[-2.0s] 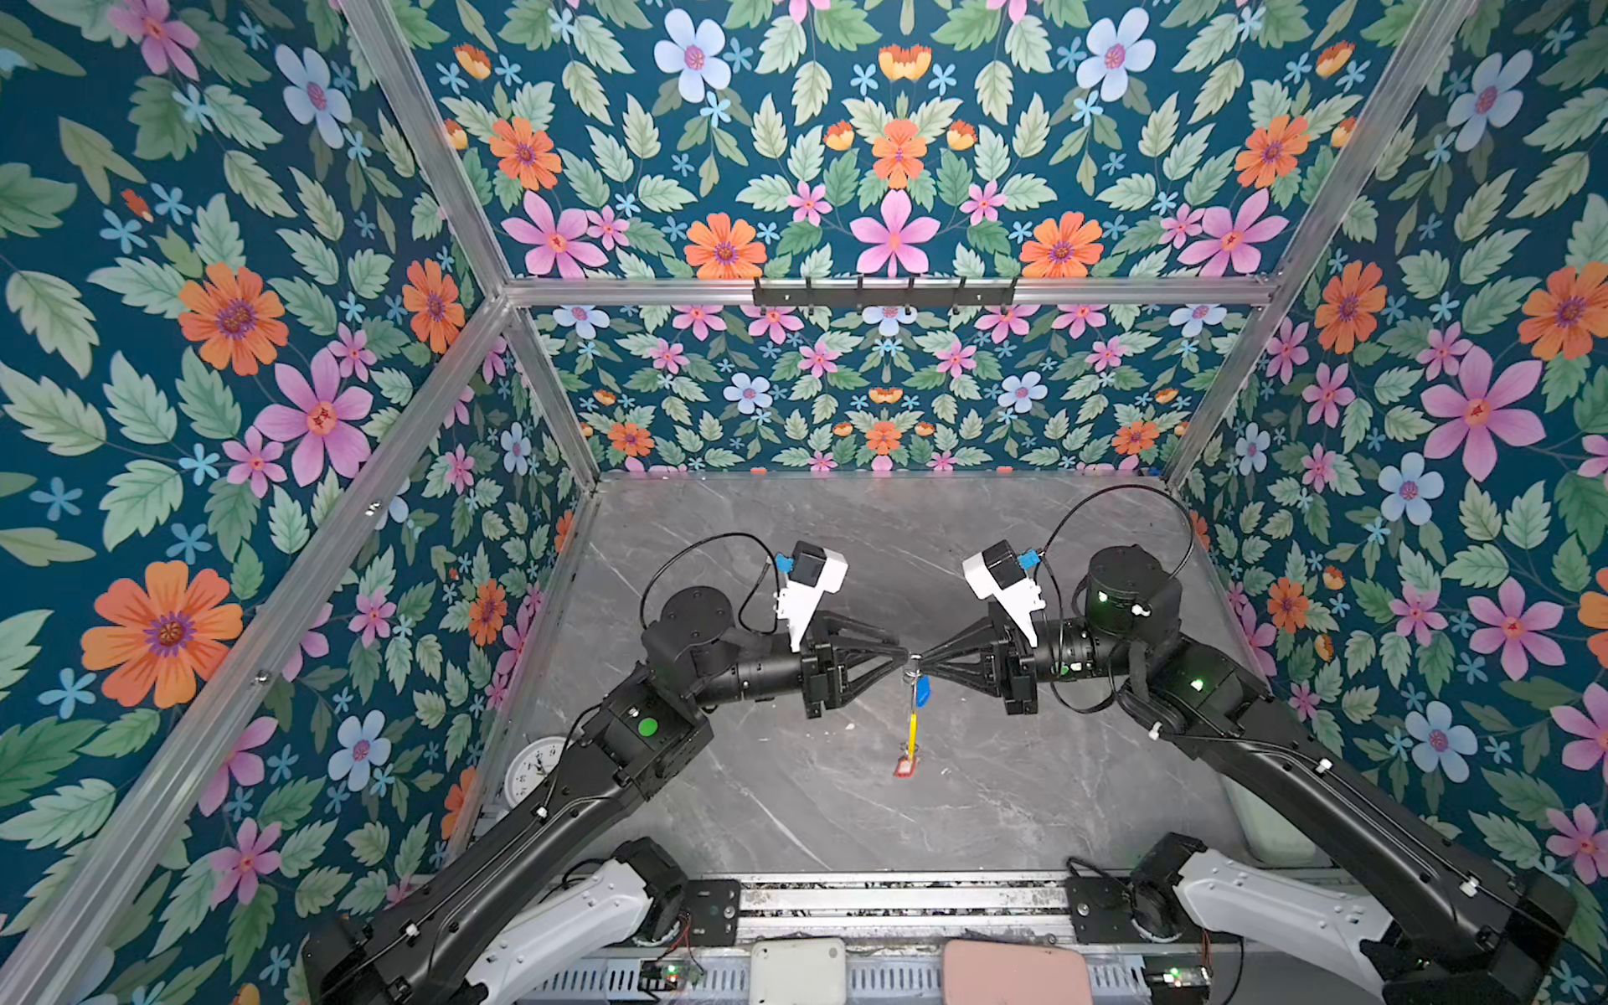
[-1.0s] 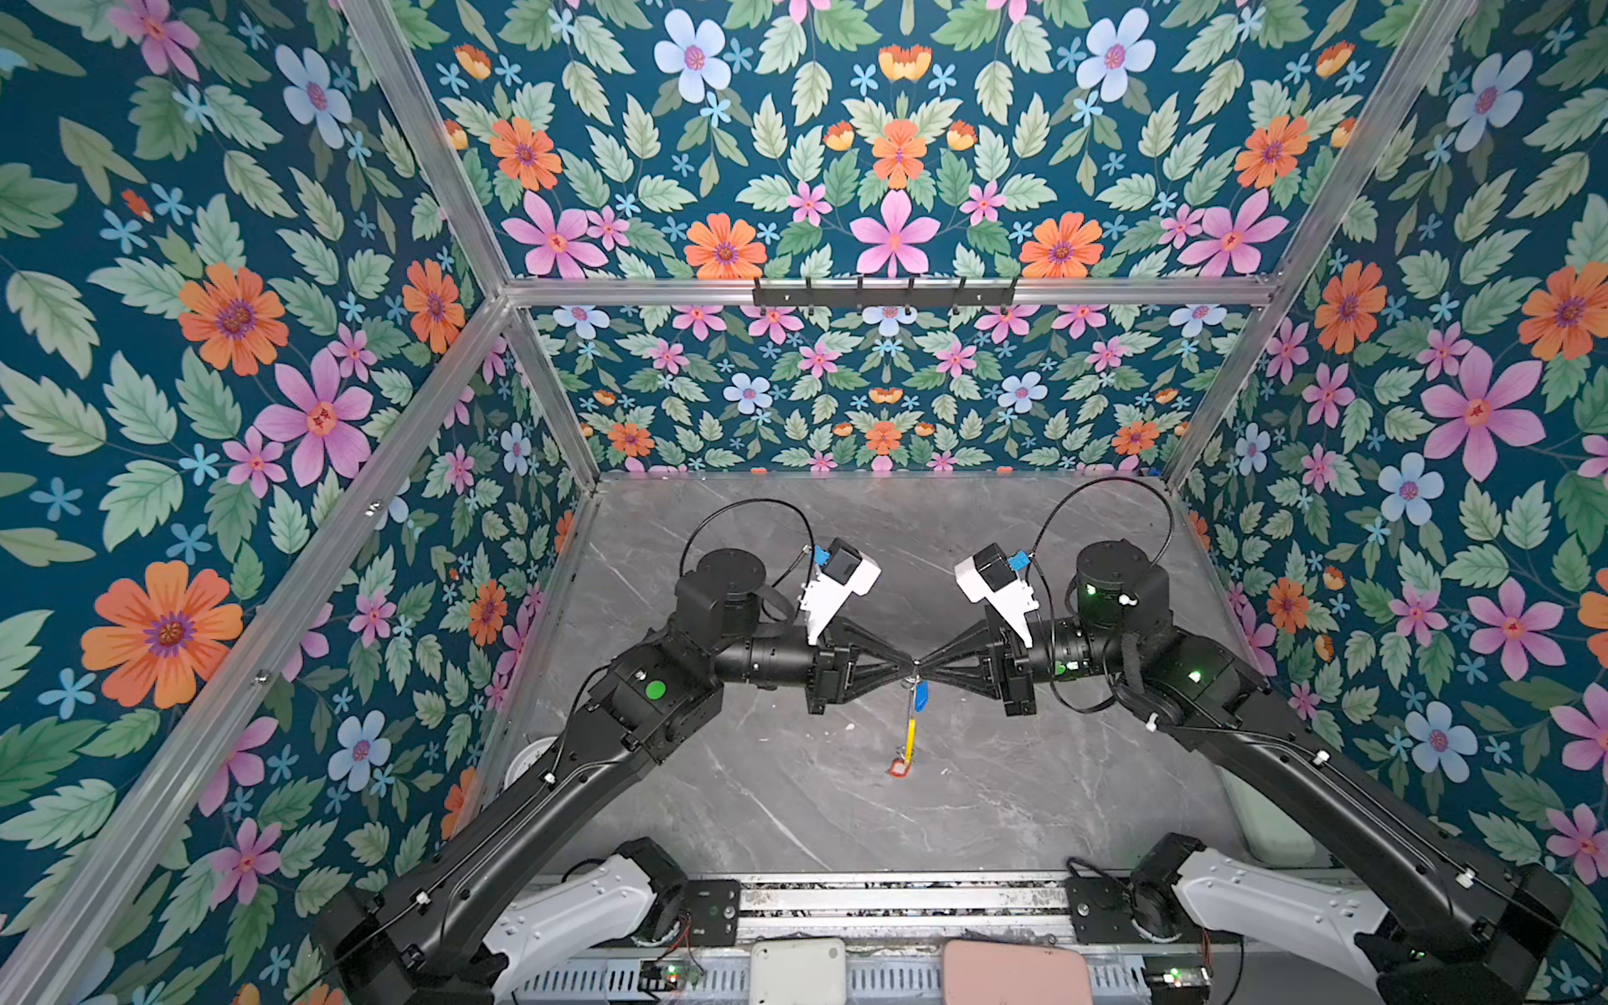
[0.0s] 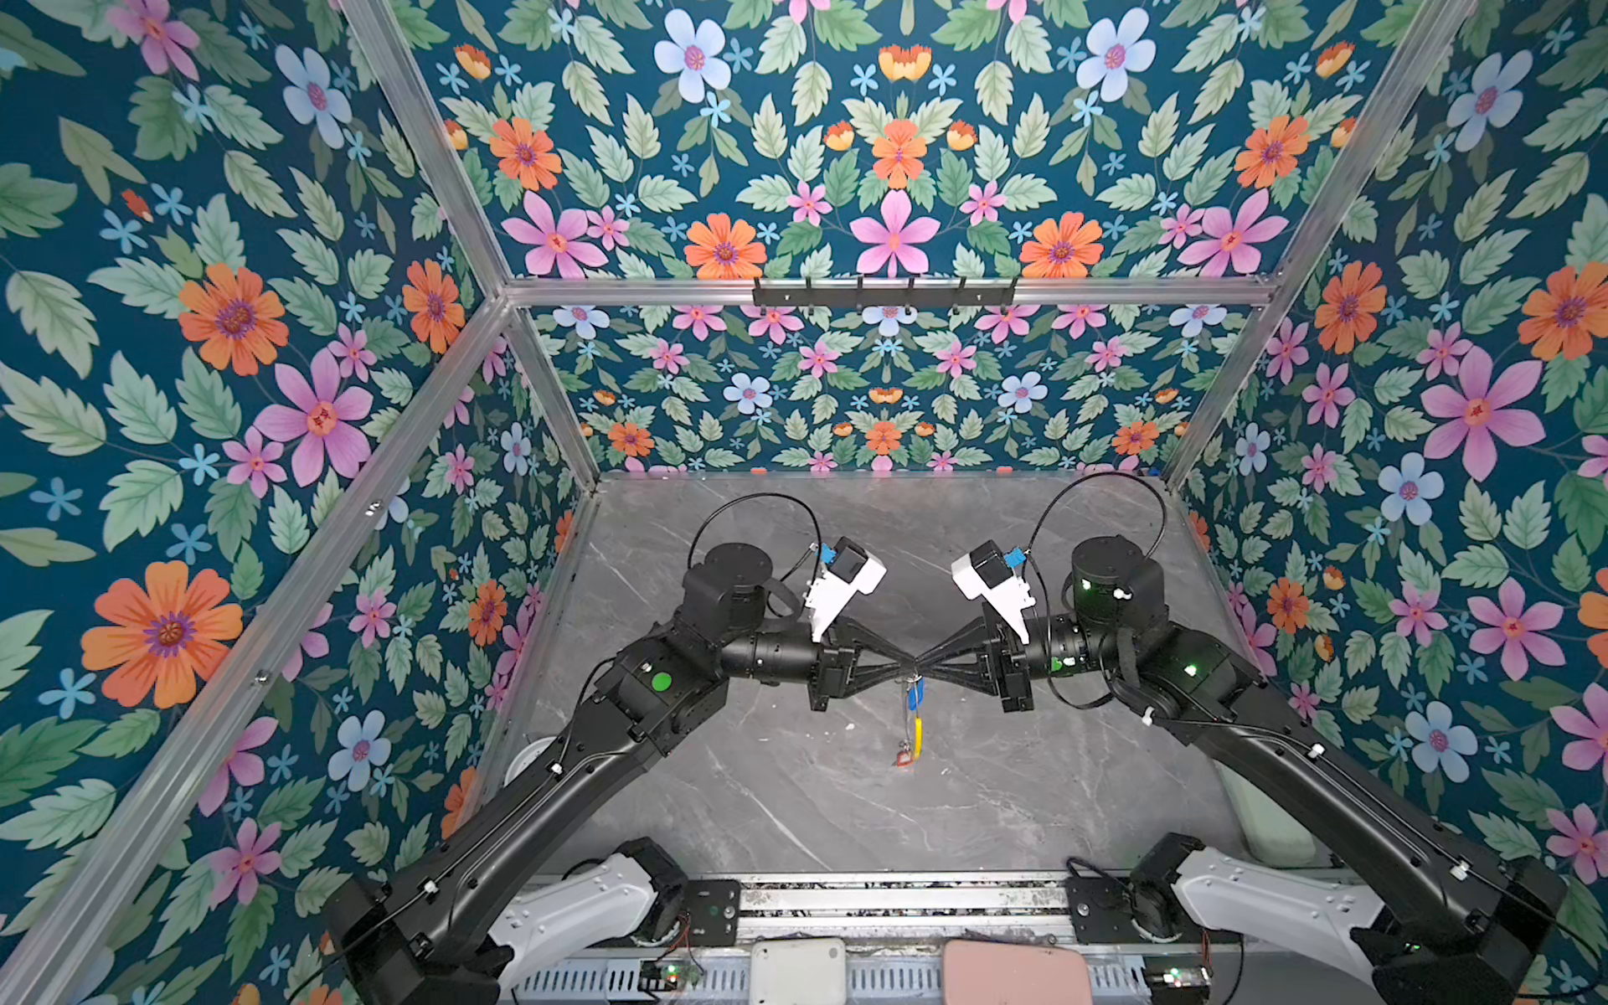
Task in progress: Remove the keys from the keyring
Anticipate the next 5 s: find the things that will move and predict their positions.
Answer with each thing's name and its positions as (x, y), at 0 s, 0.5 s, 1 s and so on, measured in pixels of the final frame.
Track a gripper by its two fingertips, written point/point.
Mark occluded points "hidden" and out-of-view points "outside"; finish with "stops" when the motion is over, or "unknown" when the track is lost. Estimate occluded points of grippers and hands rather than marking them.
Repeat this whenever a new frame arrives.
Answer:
metal keyring with yellow sleeve: (912, 711) (914, 711) (912, 709) (919, 706) (920, 701) (905, 692) (890, 684) (873, 676) (878, 676) (867, 676) (881, 681)
key with blue tag: (917, 691) (922, 688) (920, 688) (921, 687) (923, 687) (922, 687) (907, 684) (897, 688) (899, 701) (925, 710) (939, 719)
key with red tag: (902, 756) (907, 764) (900, 766) (917, 763) (921, 760) (890, 753) (869, 738) (849, 723) (862, 720) (840, 729) (874, 736)
robot's left gripper: (917, 667)/(917, 667) (916, 663)/(916, 663) (916, 662)/(916, 662) (920, 655)/(920, 655) (916, 650)/(916, 650) (906, 640)/(906, 640) (896, 633)/(896, 633) (896, 630)/(896, 630) (895, 628)/(895, 628) (881, 634)/(881, 634) (865, 642)/(865, 642)
robot's right gripper: (917, 665)/(917, 665) (928, 668)/(931, 639) (929, 692)/(930, 659) (914, 690)/(915, 666) (914, 679)/(915, 674) (909, 677)/(909, 676) (894, 671)/(894, 670) (881, 671)/(881, 669) (878, 688)/(878, 686) (923, 693)/(923, 692) (928, 710)/(929, 709)

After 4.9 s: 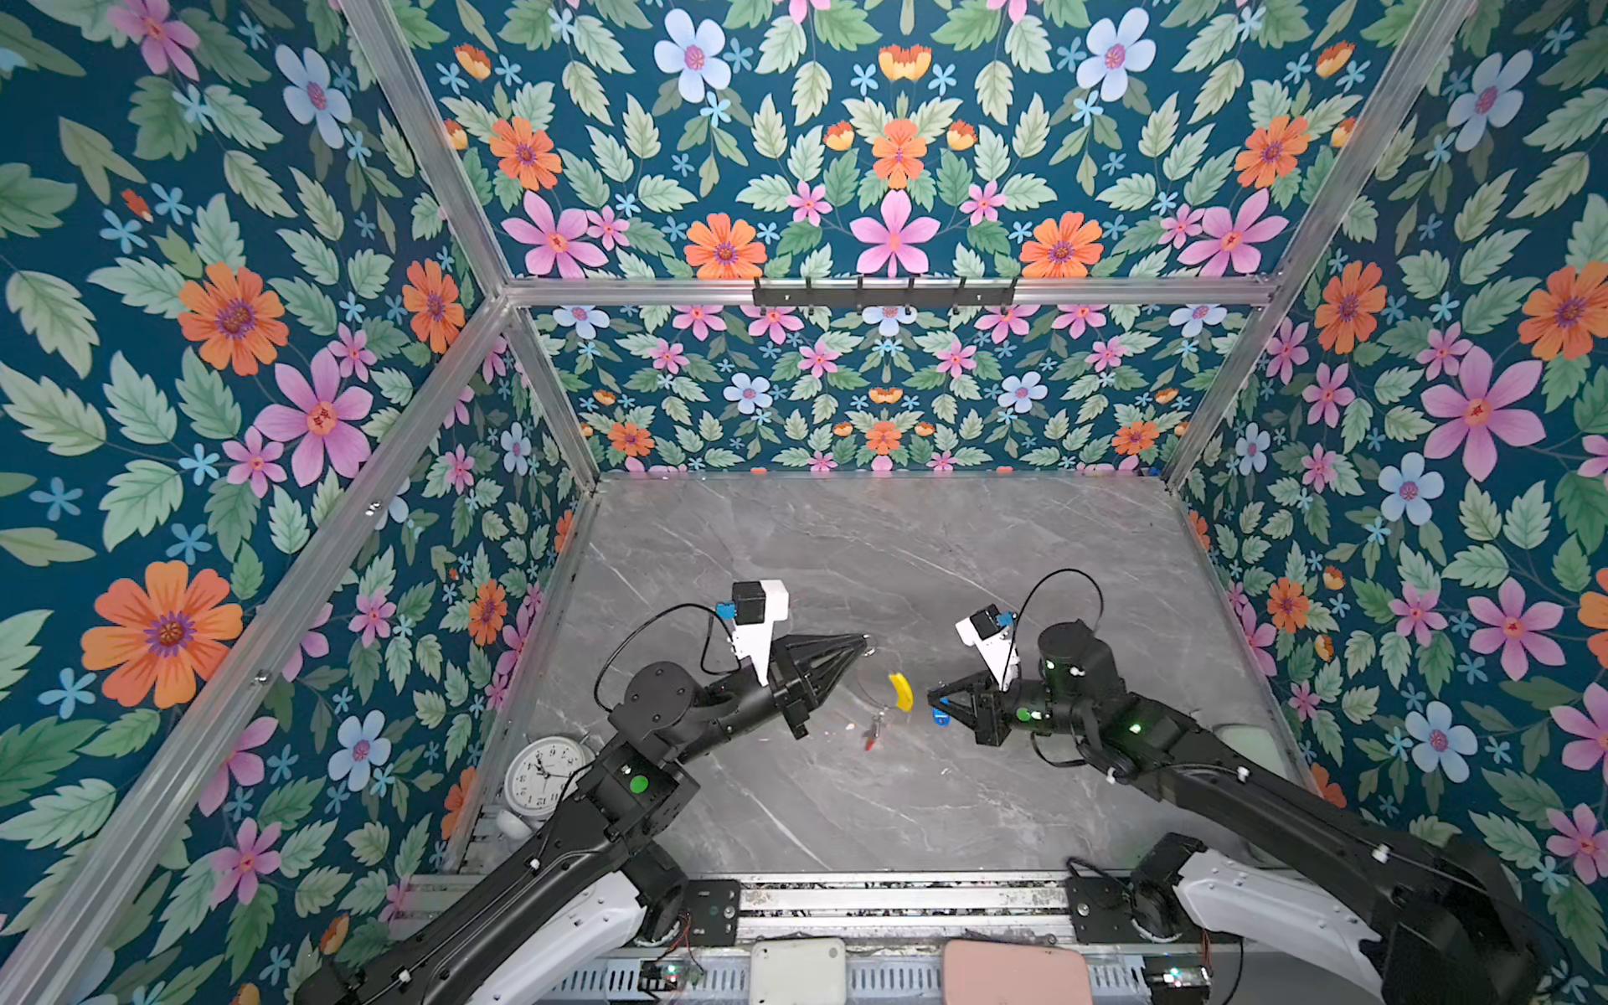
metal keyring with yellow sleeve: (882, 678) (877, 693) (875, 689) (868, 682) (869, 679) (869, 676) (893, 670) (907, 666) (900, 668) (886, 643) (868, 612)
key with red tag: (872, 736) (884, 734) (882, 734) (860, 726) (870, 738) (879, 745) (894, 733) (902, 726) (897, 731) (899, 703) (894, 683)
robot's left gripper: (865, 641)/(865, 641) (864, 645)/(864, 645) (862, 647)/(862, 647) (858, 643)/(858, 643) (861, 640)/(861, 640) (859, 636)/(860, 637) (839, 636)/(855, 653) (860, 664)/(869, 684) (873, 677)/(874, 679) (866, 655)/(867, 656) (841, 614)/(842, 614)
robot's right gripper: (929, 699)/(930, 699) (929, 729)/(930, 728) (937, 719)/(958, 718) (926, 693)/(954, 675) (875, 701)/(900, 660) (880, 683)/(882, 680) (925, 653)/(926, 651) (927, 670)/(927, 667) (916, 669)/(916, 667) (923, 650)/(930, 629) (923, 663)/(939, 643)

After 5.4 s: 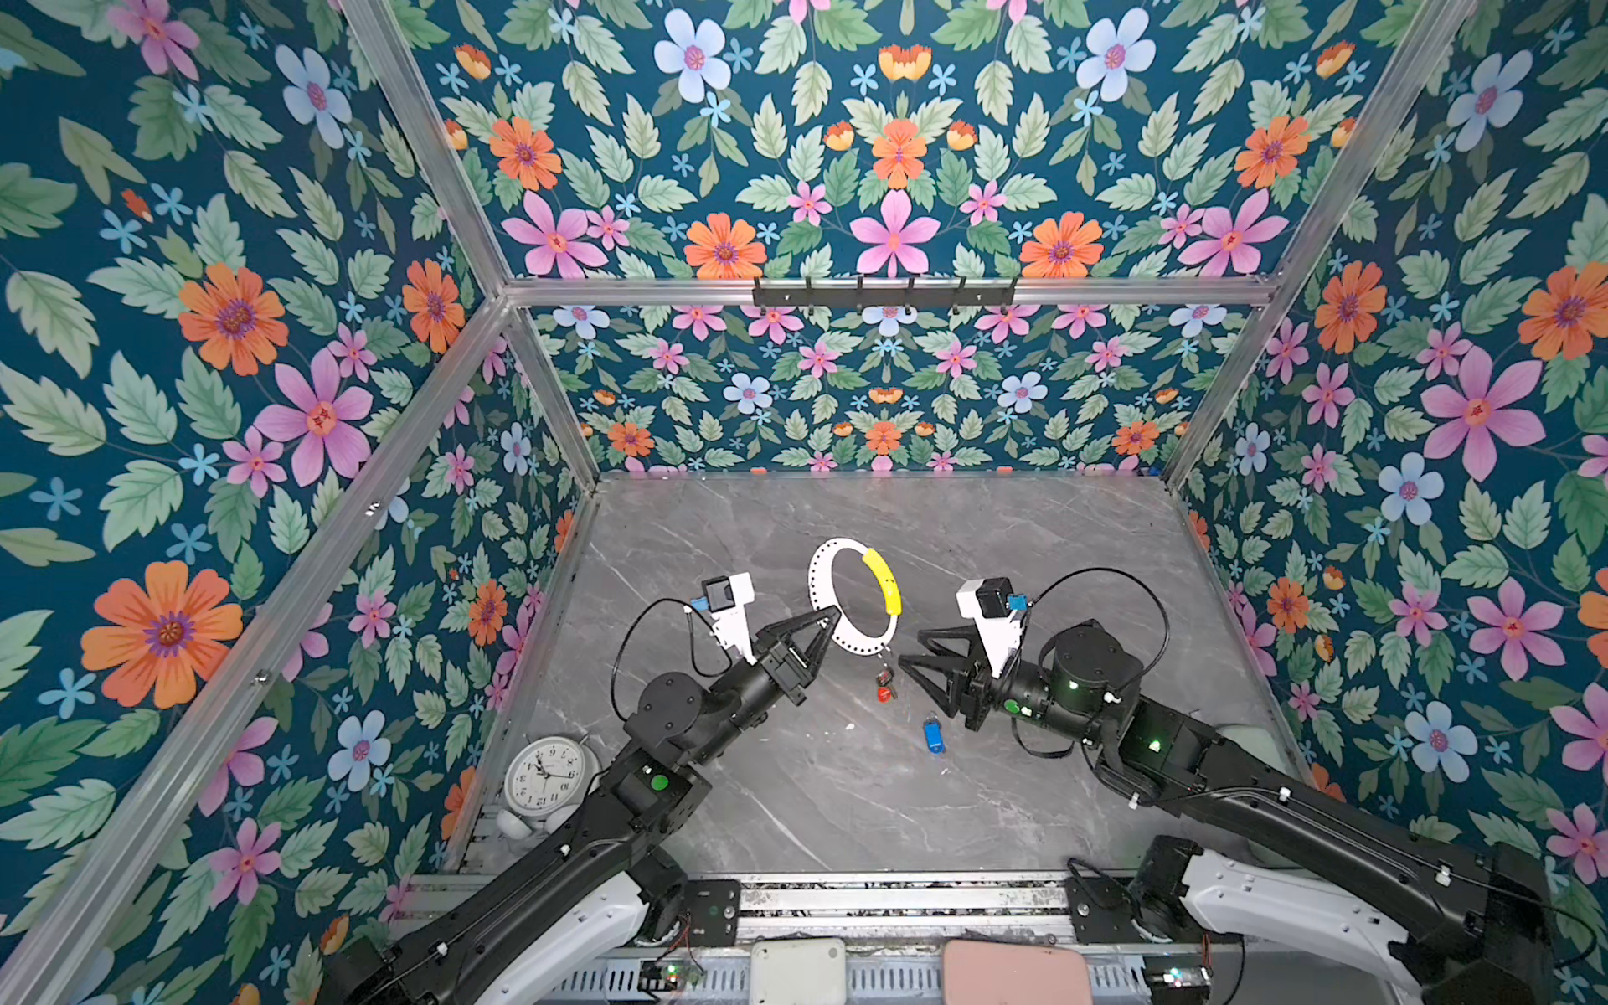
metal keyring with yellow sleeve: (854, 595) (854, 596) (851, 598) (849, 600) (848, 600) (847, 601) (856, 613) (916, 677) (936, 660) (925, 679) (903, 705)
key with red tag: (884, 683) (881, 673) (877, 681) (877, 683) (878, 678) (880, 672) (885, 664) (910, 657) (922, 678) (919, 710) (920, 718)
robot's left gripper: (837, 609)/(838, 610) (836, 611)/(837, 611) (833, 612)/(834, 612) (833, 615)/(833, 615) (832, 615)/(833, 615) (831, 616)/(832, 616) (831, 618)/(837, 620) (828, 640)/(837, 642) (843, 638)/(855, 649) (888, 668)/(892, 682) (901, 684)/(902, 695)
robot's right gripper: (900, 660)/(918, 638) (873, 662)/(886, 644) (878, 661)/(884, 652) (880, 659)/(881, 657) (877, 664)/(882, 656) (882, 660)/(882, 659) (887, 656)/(888, 655) (910, 636)/(911, 635) (919, 653)/(920, 652) (917, 694)/(918, 693) (917, 697)/(917, 696)

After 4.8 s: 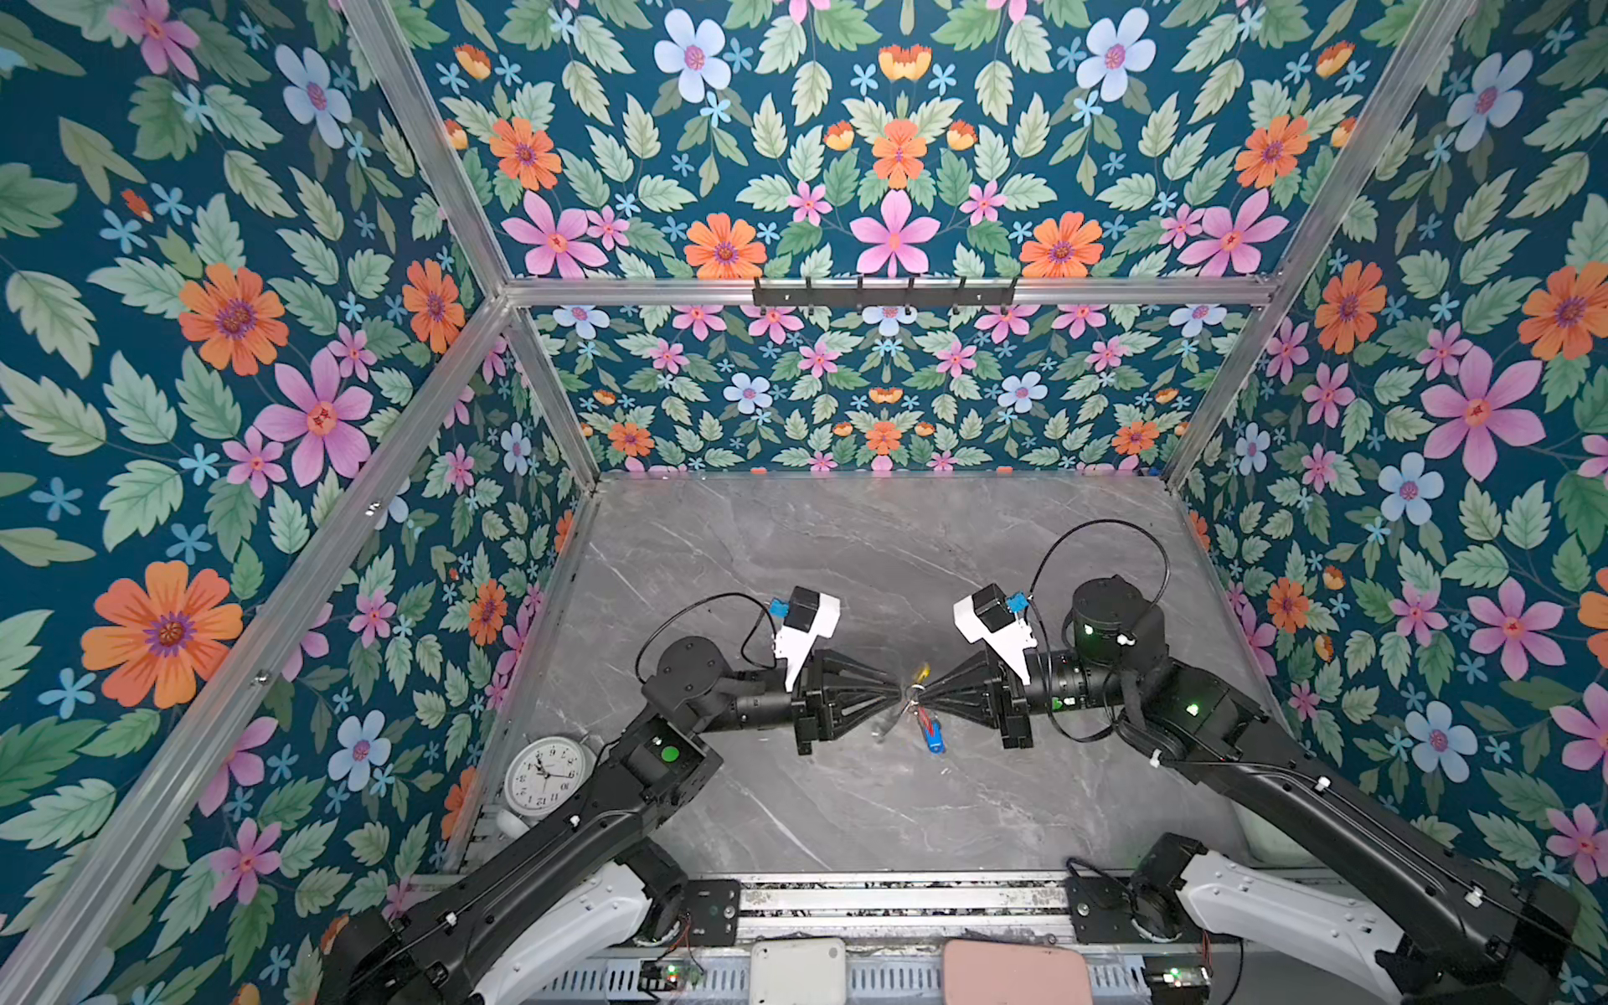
metal keyring with yellow sleeve: (902, 701) (904, 712) (907, 723) (909, 734) (903, 711) (900, 692) (888, 684) (875, 679) (875, 678) (881, 702) (889, 722)
key with red tag: (922, 719) (915, 718) (909, 717) (902, 716) (902, 687) (888, 675) (883, 673) (882, 673) (880, 675) (890, 689) (901, 706)
robot's left gripper: (898, 683)/(900, 693) (903, 687)/(904, 695) (905, 689)/(905, 690) (908, 689)/(908, 689) (898, 666)/(898, 666) (886, 652)/(886, 652) (880, 645)/(880, 645) (876, 645)/(876, 645) (874, 642)/(874, 642) (870, 643)/(873, 659) (890, 666)/(895, 682)
robot's right gripper: (920, 698)/(920, 697) (912, 697)/(912, 696) (911, 695)/(911, 694) (911, 694)/(910, 688) (931, 682)/(933, 656) (925, 662)/(929, 638) (896, 652)/(900, 632) (887, 644)/(890, 633) (885, 644)/(885, 643) (894, 662)/(894, 660) (910, 689)/(911, 687)

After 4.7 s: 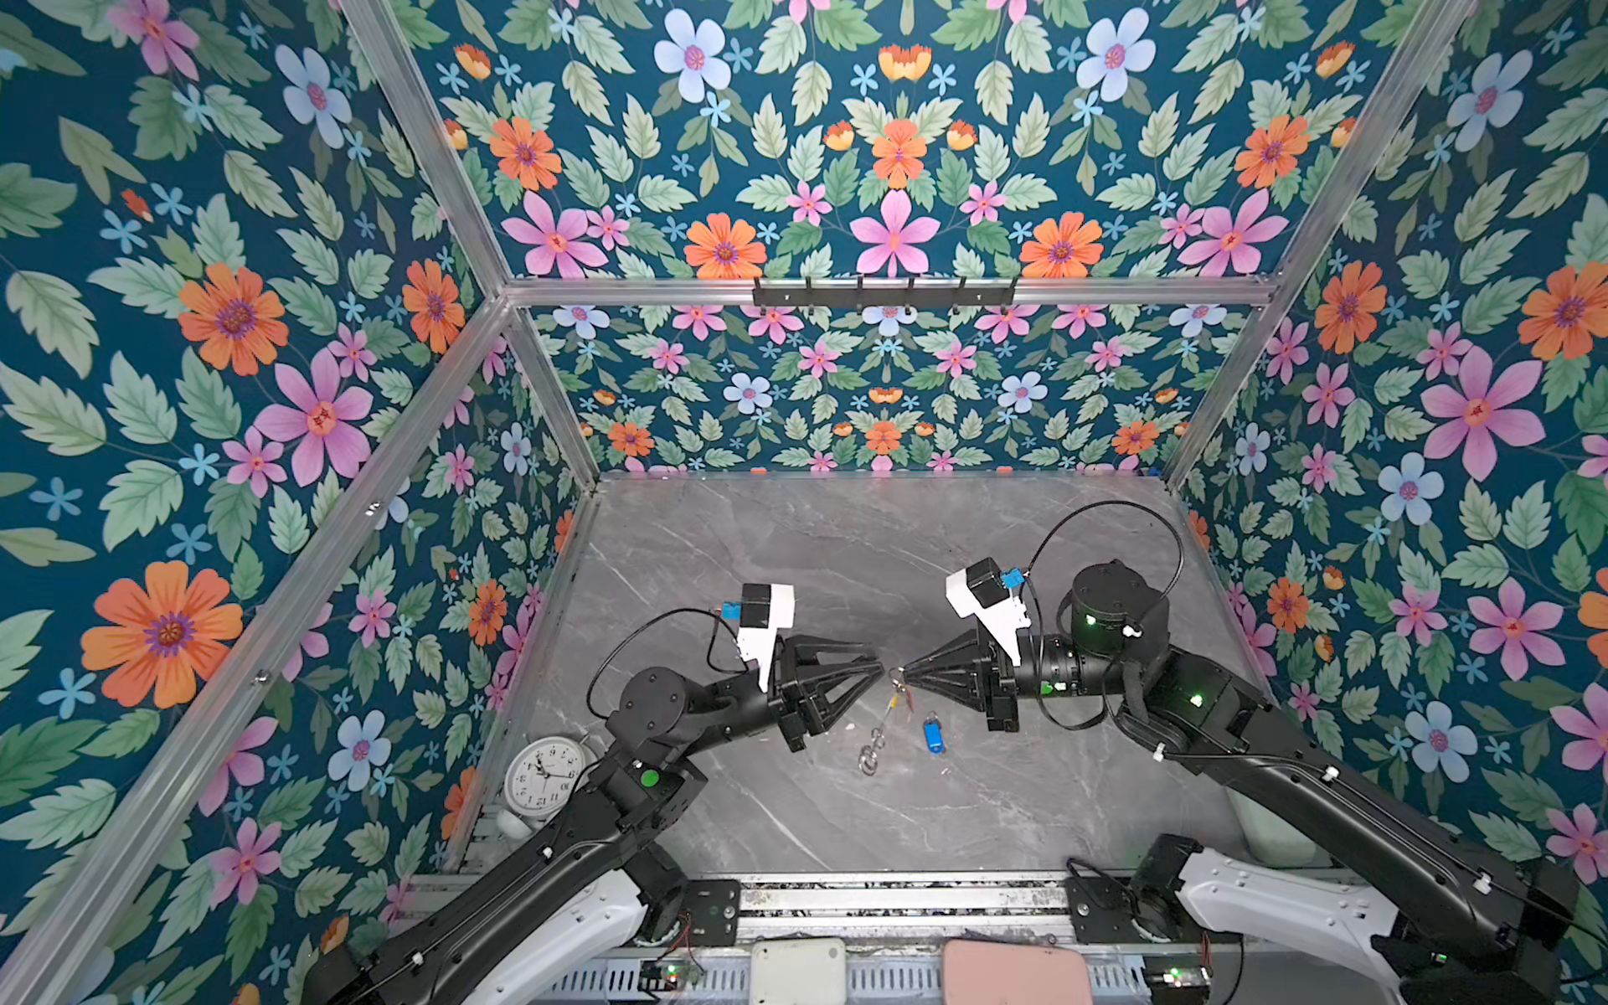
metal keyring with yellow sleeve: (884, 719) (892, 724) (896, 731) (880, 703) (872, 677) (875, 665) (884, 679) (891, 695) stops
key with red tag: (897, 698) (904, 711) (904, 716) (888, 692) (879, 672) (879, 666) (884, 675) (890, 688) (893, 693) (894, 696) (908, 695)
robot's left gripper: (878, 651)/(882, 667) (898, 677)/(902, 690) (903, 694)/(903, 694) (890, 673)/(890, 673) (864, 628)/(864, 628) (866, 628)/(866, 628) (881, 650)/(881, 650) (890, 660)/(890, 660) stops
robot's right gripper: (905, 675)/(905, 673) (911, 691)/(911, 689) (909, 692)/(909, 689) (927, 684)/(932, 657) (926, 658)/(939, 634) (924, 660)/(942, 630) (914, 687)/(925, 654) (904, 701)/(909, 675) (892, 693)/(894, 678) (893, 688)/(893, 686) (909, 698)/(909, 696)

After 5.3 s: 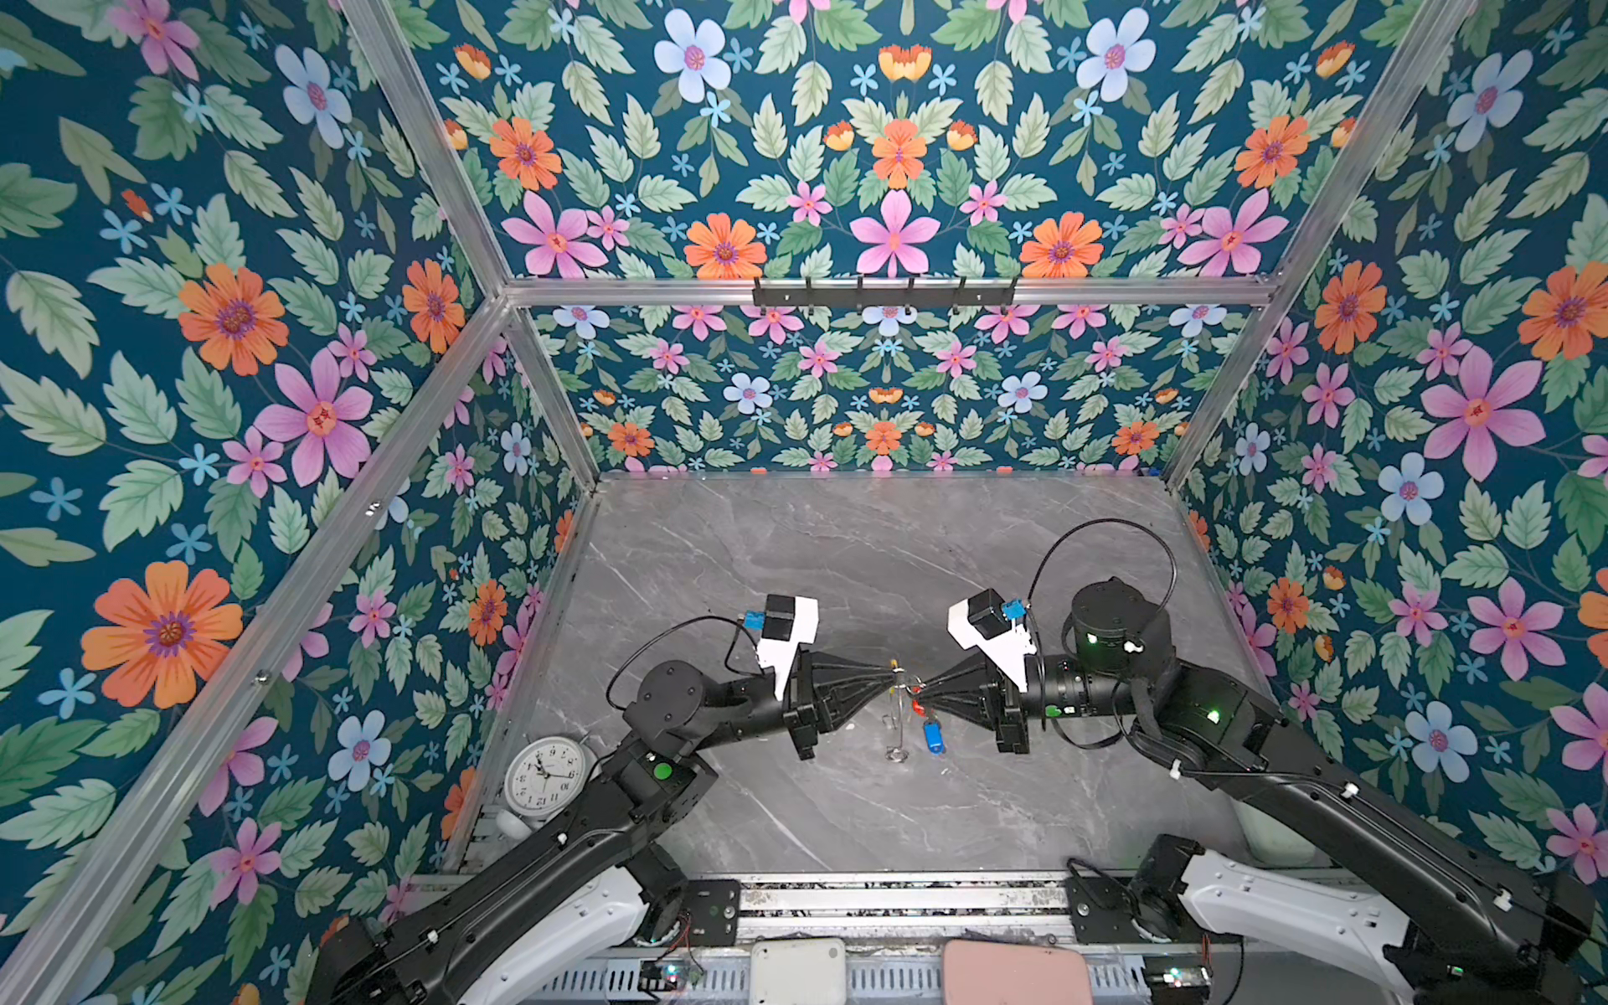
robot's right gripper: (917, 696)/(917, 694) (918, 689)/(918, 688) (915, 694)/(915, 692) (910, 700)/(910, 698) (911, 699)/(911, 698) (907, 697)/(907, 695) (902, 703)/(902, 701) (923, 712)/(924, 680) (934, 683)/(937, 636) (915, 702)/(910, 663) (912, 702)/(909, 678)

